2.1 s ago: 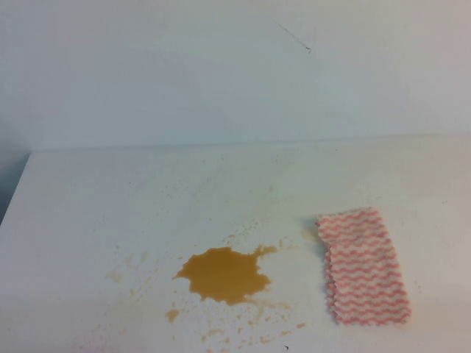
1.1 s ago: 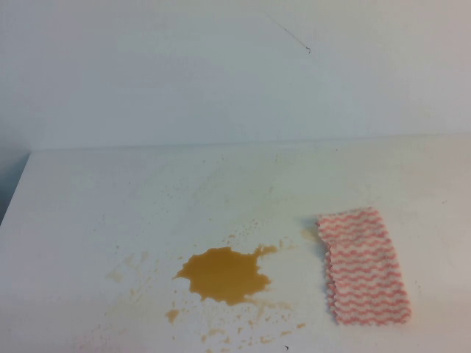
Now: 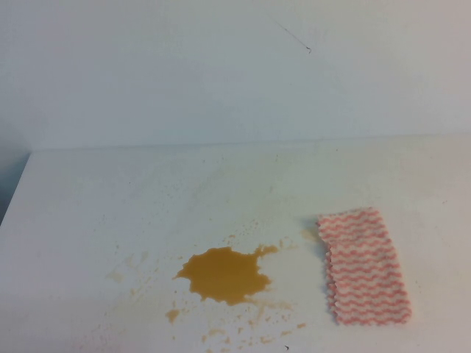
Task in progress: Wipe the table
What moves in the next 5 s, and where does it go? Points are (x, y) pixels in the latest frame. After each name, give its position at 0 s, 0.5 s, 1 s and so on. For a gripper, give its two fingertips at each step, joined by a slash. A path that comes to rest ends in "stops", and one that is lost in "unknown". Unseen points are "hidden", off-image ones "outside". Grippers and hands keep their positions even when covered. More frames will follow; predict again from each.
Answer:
pink and white striped cloth: (364, 267) (364, 267) (364, 267) (364, 267) (364, 267) (364, 267) (364, 267) (363, 267) (363, 268) (353, 272) (313, 283)
robot's right gripper: outside outside outside (431, 190)/(431, 190) (467, 197)/(467, 197) (462, 229)/(462, 229) (384, 238)/(390, 234) (338, 280)/(359, 266) (336, 287)/(349, 278) (332, 288)/(333, 288) (275, 293)/(276, 293)

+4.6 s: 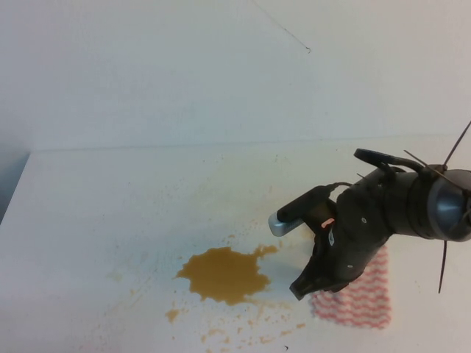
pink and white striped cloth: (351, 273) (304, 286) (266, 295) (216, 291) (219, 265) (258, 252) (289, 247) (307, 252) (325, 258) (336, 262) (336, 262)
robot's right gripper: (322, 287)/(322, 287) (269, 295)/(270, 295) (231, 297)/(231, 297) (177, 290)/(178, 290) (187, 252)/(188, 252) (235, 230)/(235, 230) (291, 226)/(292, 226) (338, 219)/(338, 218) (328, 219)/(345, 210) (332, 183)/(348, 172) outside

